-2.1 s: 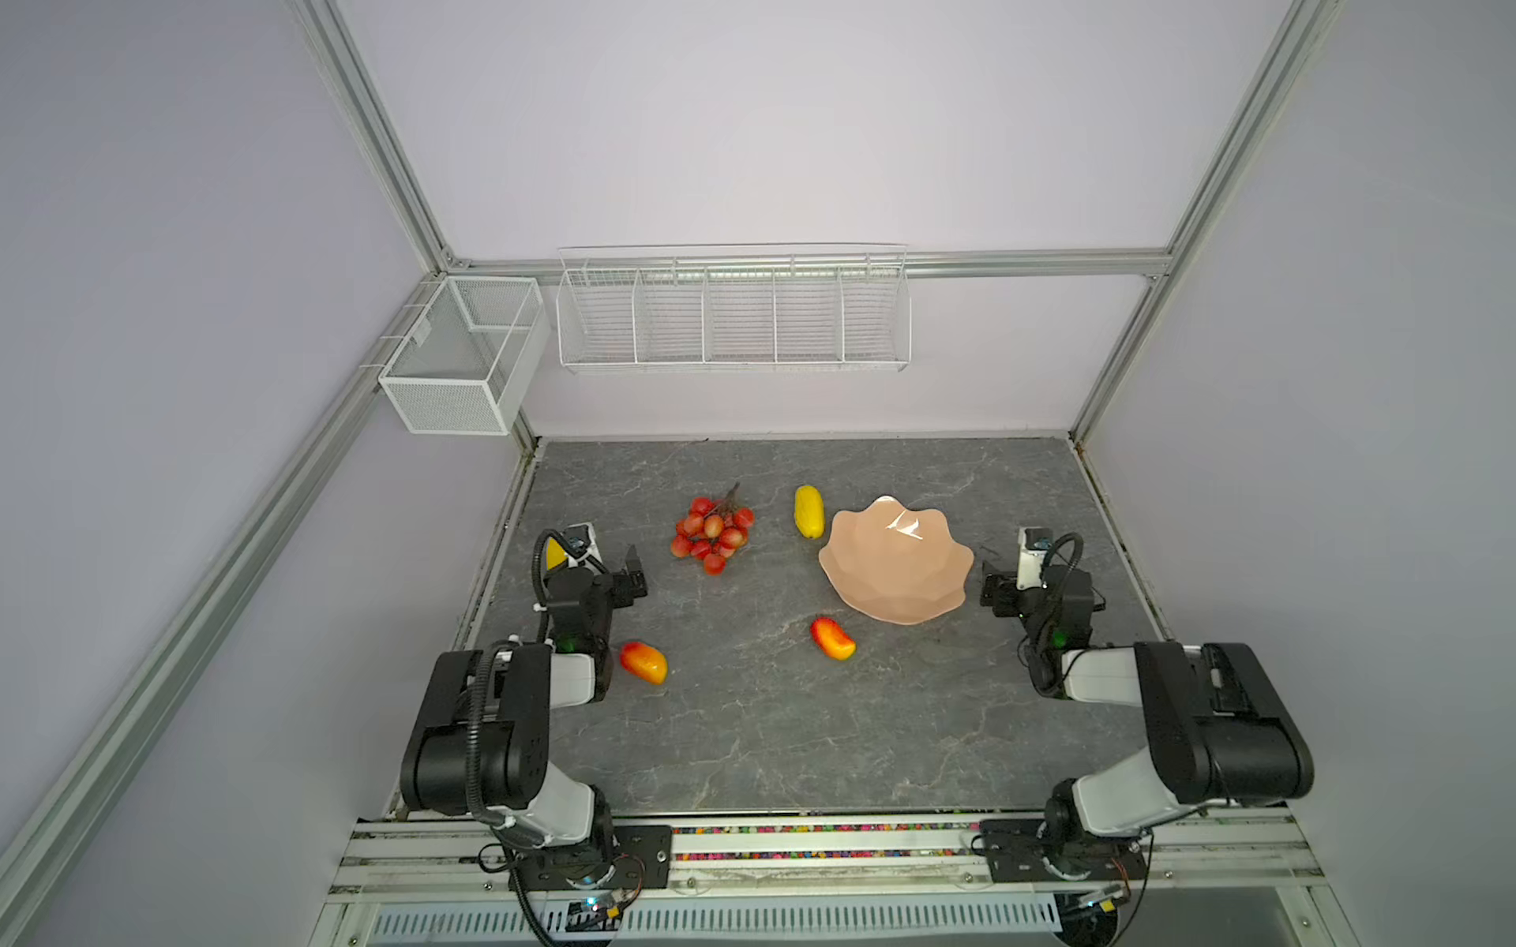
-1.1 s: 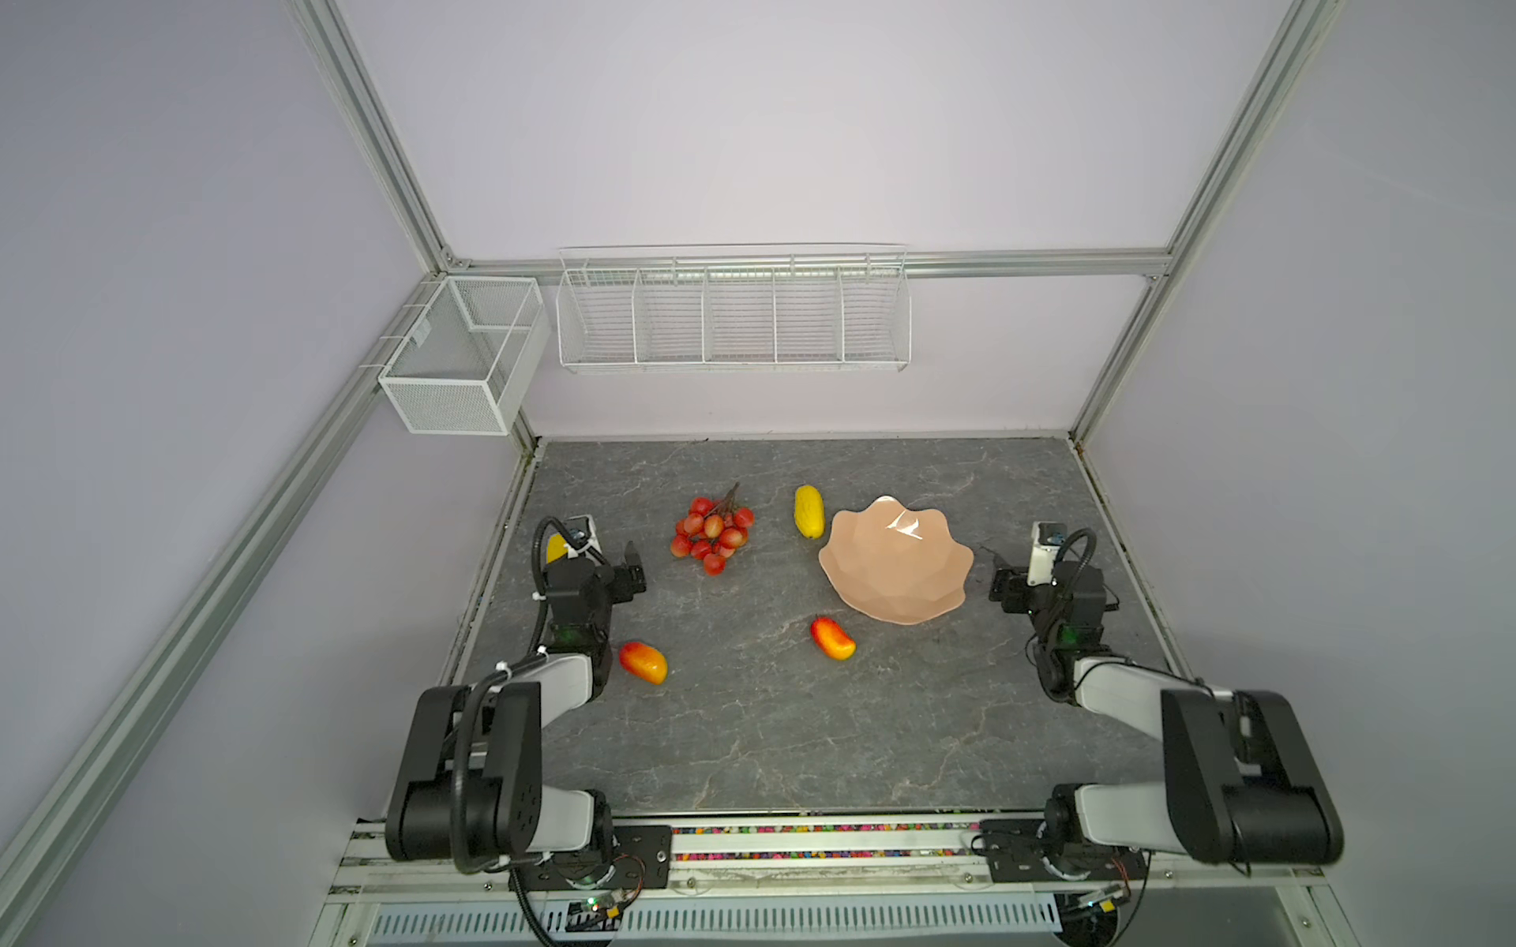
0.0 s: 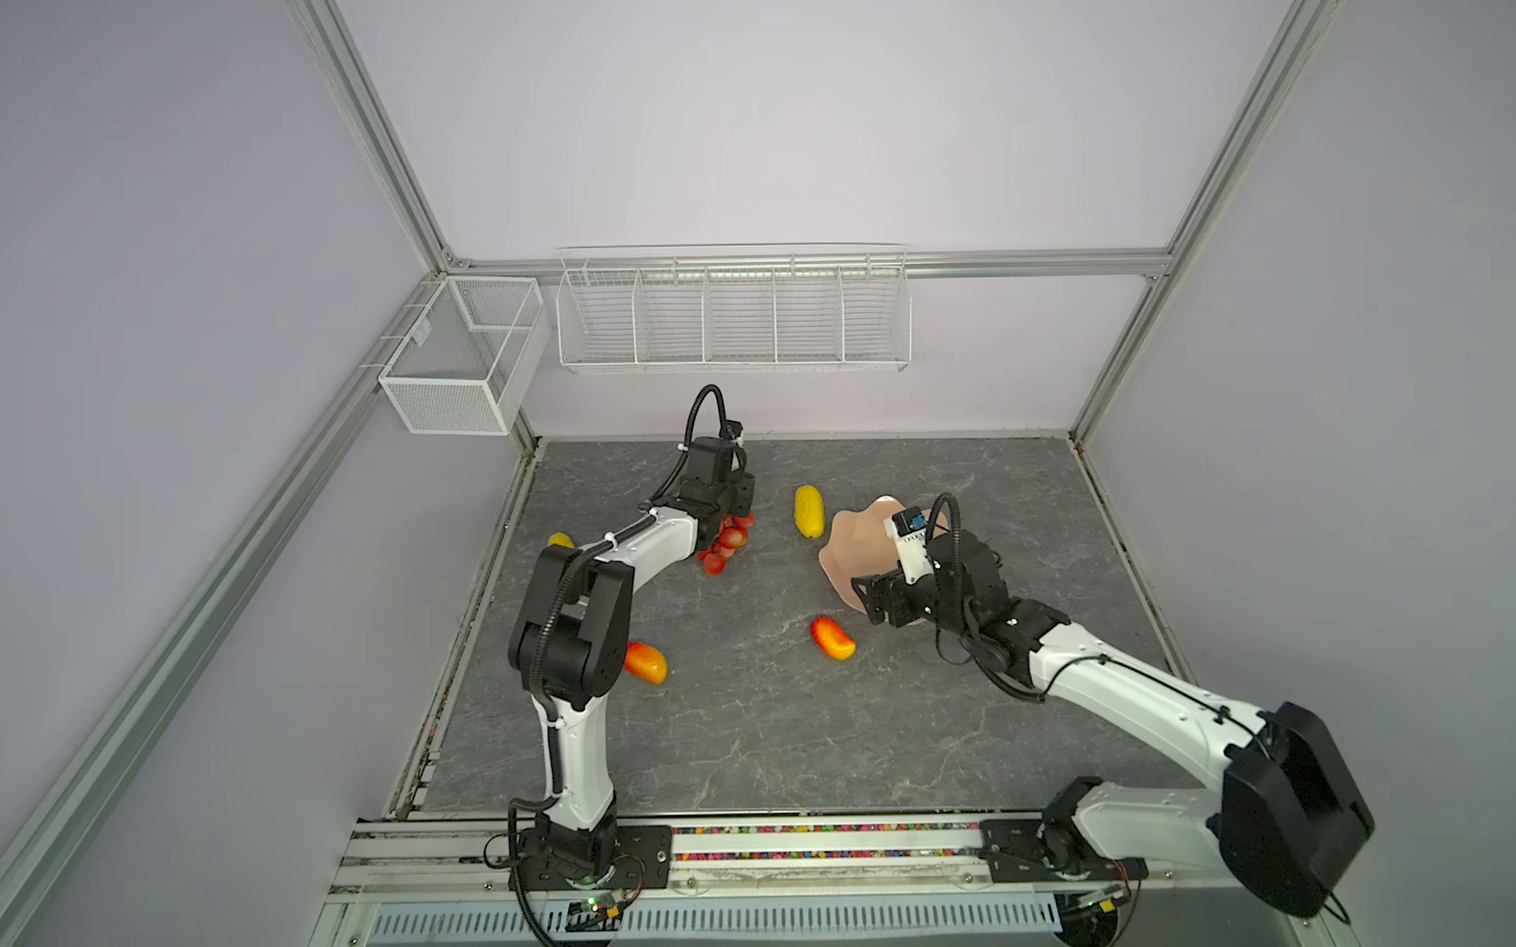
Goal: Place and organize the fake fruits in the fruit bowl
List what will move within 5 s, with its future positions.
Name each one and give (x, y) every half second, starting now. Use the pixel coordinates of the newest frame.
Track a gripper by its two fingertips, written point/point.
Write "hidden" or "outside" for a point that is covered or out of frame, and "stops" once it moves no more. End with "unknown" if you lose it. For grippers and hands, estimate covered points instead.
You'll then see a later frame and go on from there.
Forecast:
red lychee bunch: (715, 535) (720, 540) (785, 537) (861, 544) (889, 569) (900, 570) stops
yellow oblong fruit: (808, 511) (808, 511) hidden hidden (808, 511) (808, 511) (808, 511) (809, 510) (808, 506) (822, 505) (869, 530)
left gripper: (723, 502)/(749, 502) (732, 504)/(744, 507) (801, 508)/(812, 511) (884, 519)/(894, 524) (912, 537)/(925, 543) (878, 515)/(904, 523) (781, 478)/(809, 478) (787, 498)/(818, 500) (789, 511)/(821, 515) (803, 511)/(831, 521) (852, 530)/(877, 549)
right gripper: (869, 618)/(850, 580) (872, 620)/(853, 582) (919, 624)/(906, 586) (973, 632)/(965, 593) (976, 648)/(969, 606) (957, 644)/(946, 604) (909, 635)/(890, 595) (904, 636)/(885, 597) (905, 639)/(886, 600) (924, 648)/(906, 606) (938, 660)/(921, 618)

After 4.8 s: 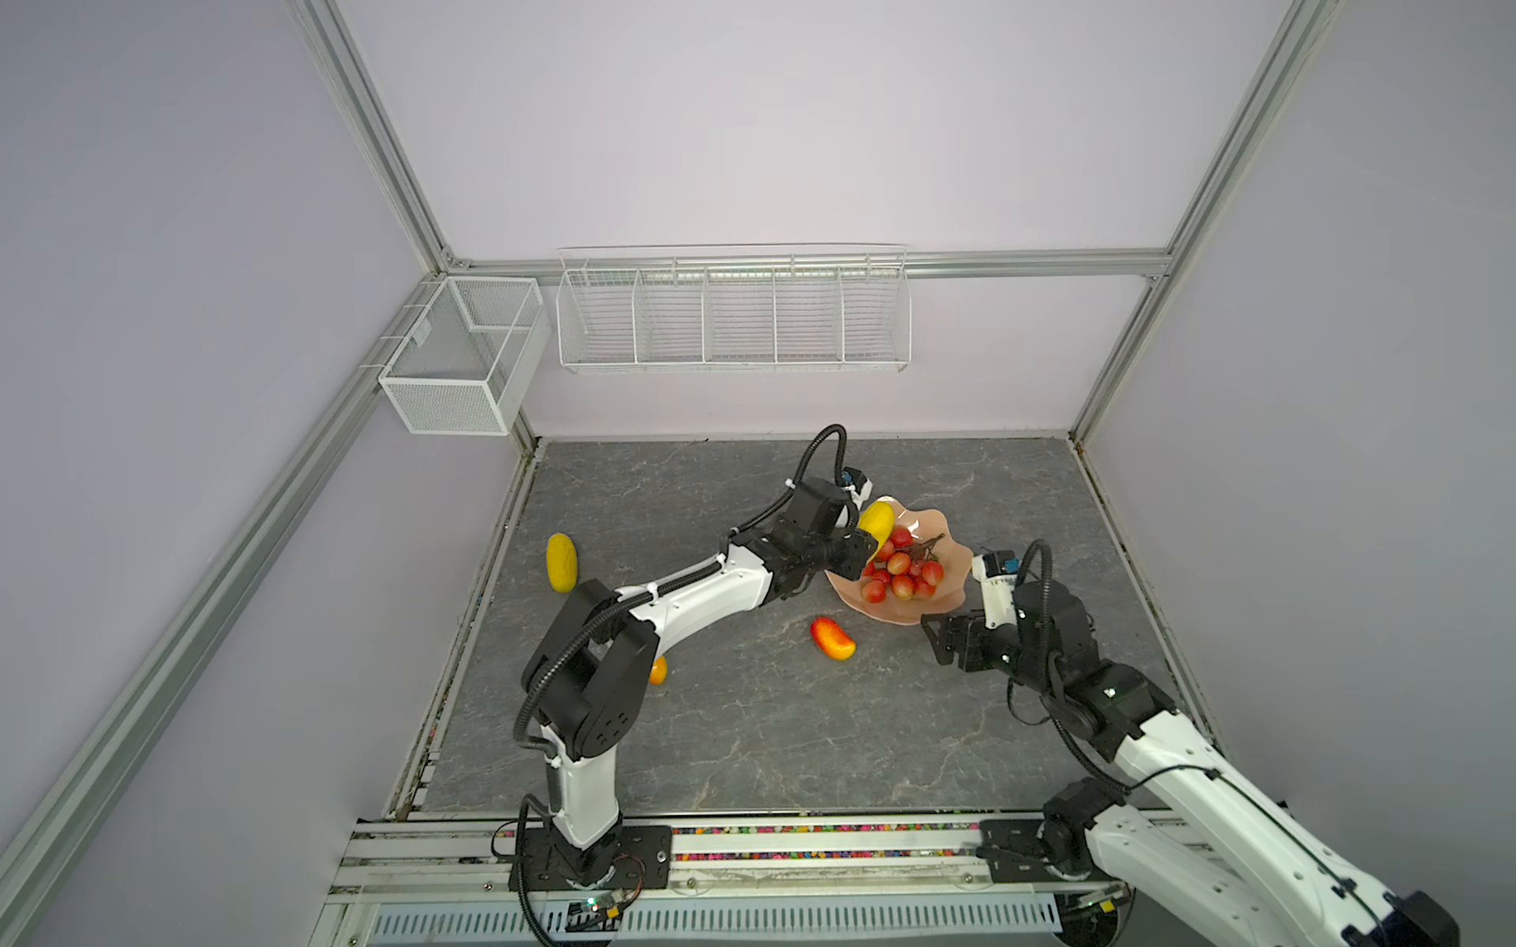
yellow oblong fruit: (561, 561) (561, 561) (561, 561) hidden hidden hidden hidden (574, 555) (664, 505) (850, 543) (870, 558)
left gripper: (853, 528)/(879, 547) (851, 533)/(875, 552) (844, 529)/(874, 554) (637, 557)/(677, 562) (568, 563)/(614, 563) (560, 563)/(607, 565) (559, 563)/(603, 565) (564, 551)/(597, 556) (647, 516)/(682, 522) (829, 544)/(855, 563) (852, 555)/(876, 574)
right gripper: (938, 661)/(921, 618) (938, 659)/(921, 618) (932, 660)/(913, 620) (839, 666)/(807, 634) (803, 671)/(763, 643) (798, 670)/(760, 642) (804, 663)/(766, 634) (820, 658)/(783, 627) (905, 652)/(872, 616) (960, 664)/(938, 624) (961, 667)/(938, 628)

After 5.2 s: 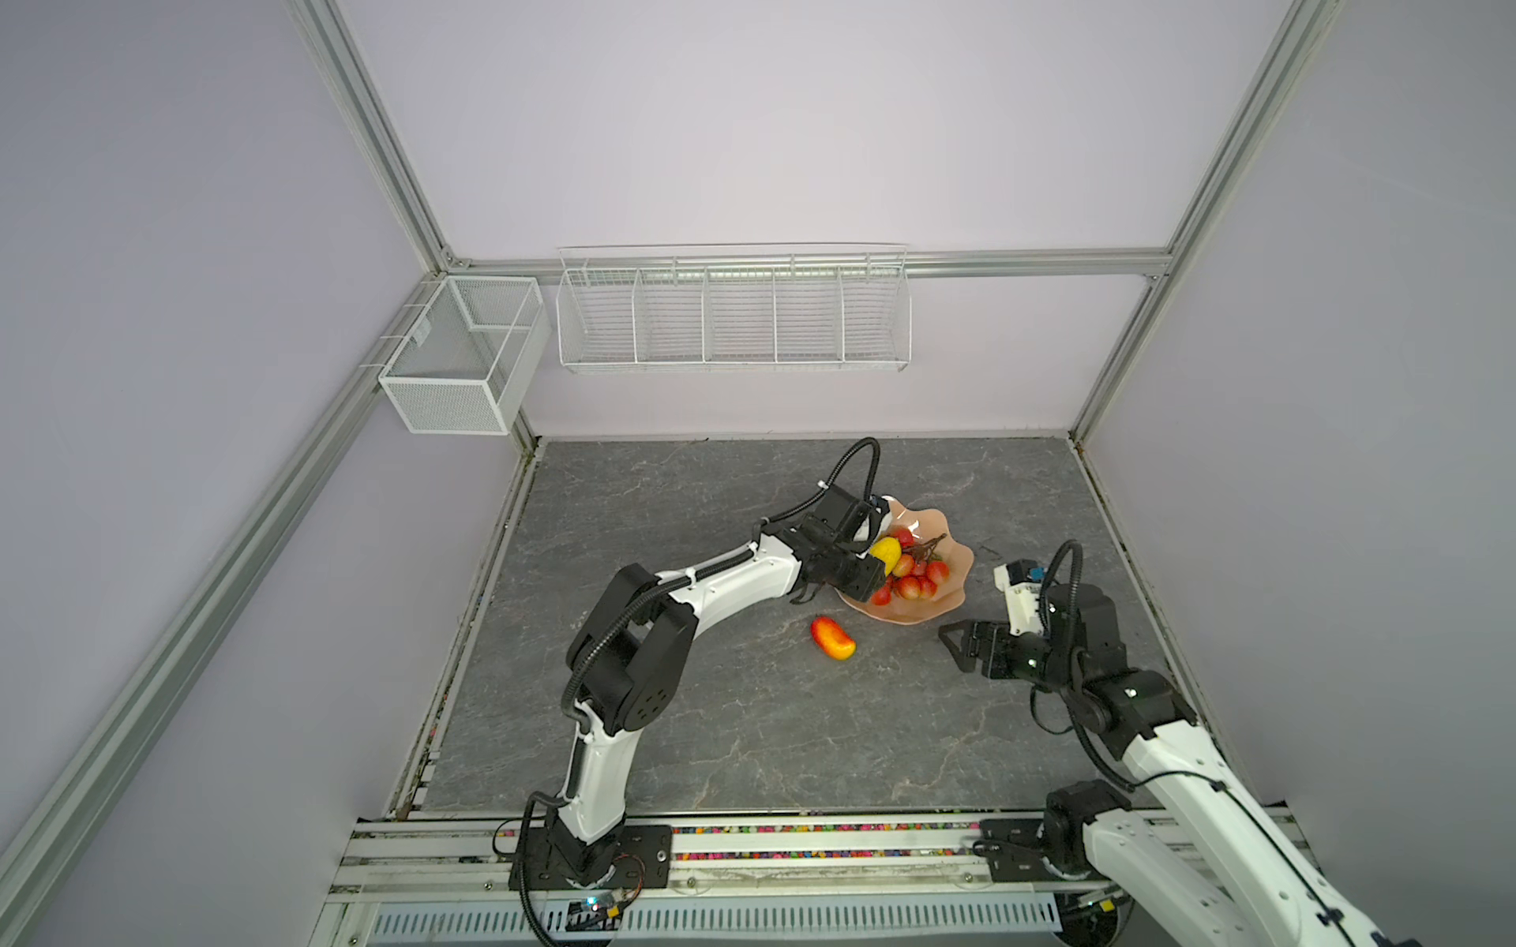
red-orange mango: (831, 637) (831, 637) (831, 637) (831, 637) (828, 633) (838, 601) (894, 588) (902, 595) (895, 601) hidden hidden
left gripper: (860, 559)/(884, 578) (836, 560)/(865, 578) (756, 630)/(790, 639) (743, 634)/(779, 634) (742, 627)/(778, 627) (746, 620)/(782, 623) (754, 610)/(786, 615) (745, 607)/(776, 613) (683, 620)/(715, 630) (627, 651)/(666, 663) (653, 638)/(687, 651)
right gripper: (962, 668)/(938, 630) (934, 676)/(906, 637) (860, 685)/(832, 654) (829, 672)/(806, 639) (831, 666)/(810, 634) (848, 634)/(829, 608) (901, 619)/(886, 595) (910, 624)/(896, 599) (892, 643)/(871, 605) (836, 696)/(793, 661) (843, 690)/(804, 654)

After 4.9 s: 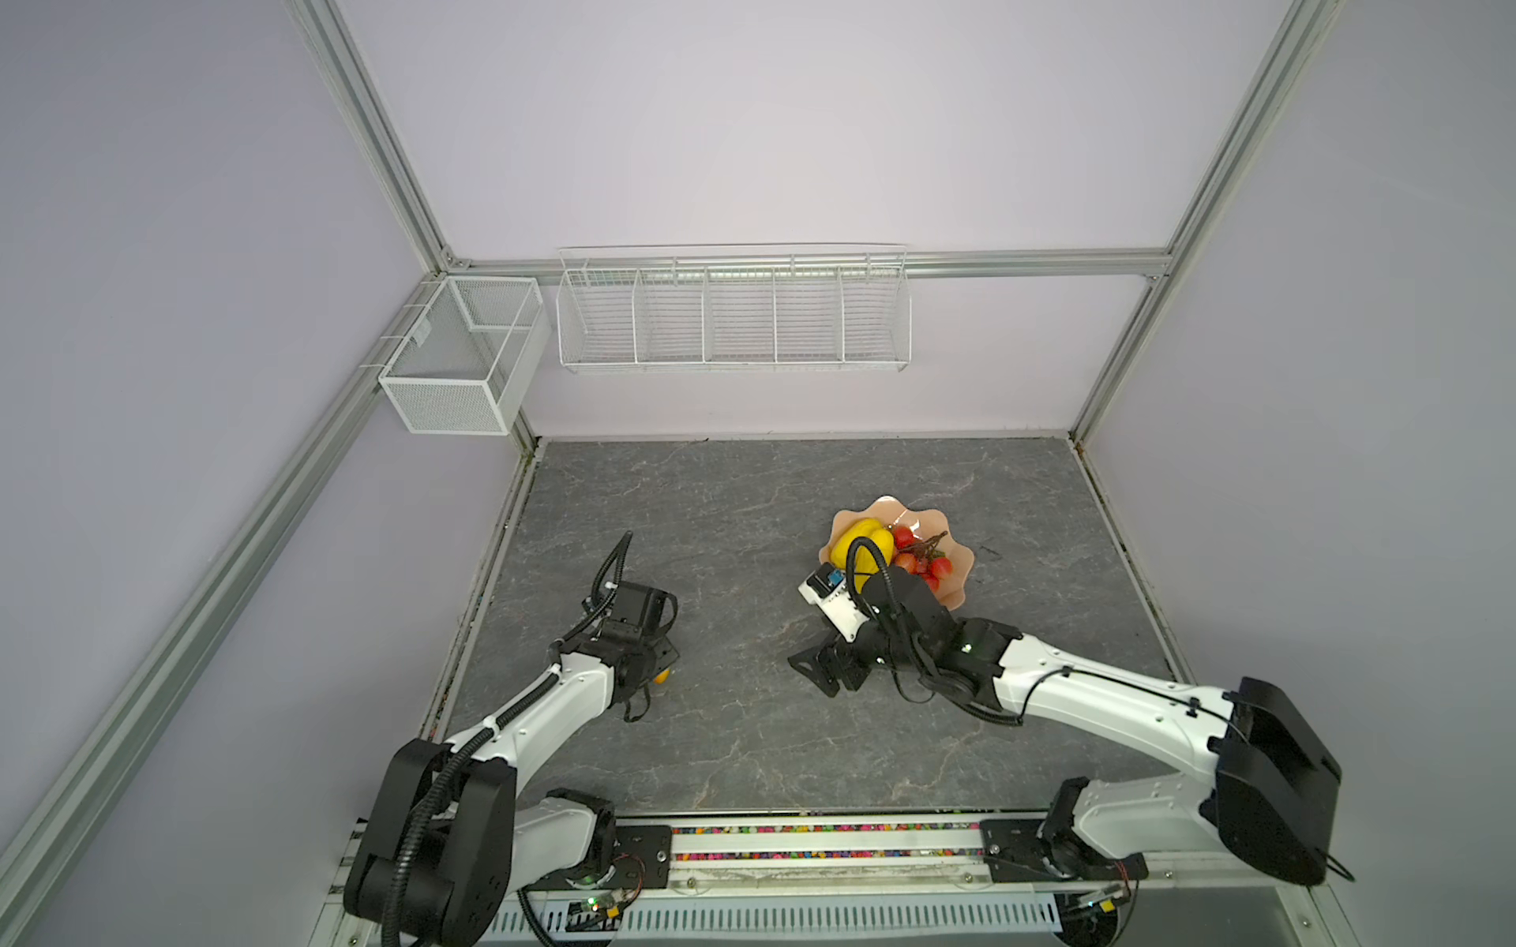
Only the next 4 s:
red-orange mango: (647, 663) (785, 558) (948, 551) (951, 574) (943, 589) stops
left gripper: (635, 651)/(670, 663) (771, 549)/(794, 573) (936, 542)/(955, 563) (941, 567)/(960, 590) (936, 566)/(964, 594) (876, 526)/(900, 541) (608, 578)/(648, 582) (586, 557)/(625, 559) (589, 551)/(629, 552)
right gripper: (831, 696)/(789, 661) (921, 650)/(902, 608) (990, 675)/(974, 628) (993, 681)/(974, 636) (990, 682)/(971, 637) (1012, 633)/(1004, 597) (1029, 614)/(1044, 581) (994, 608)/(1001, 575) (985, 601)/(990, 567)

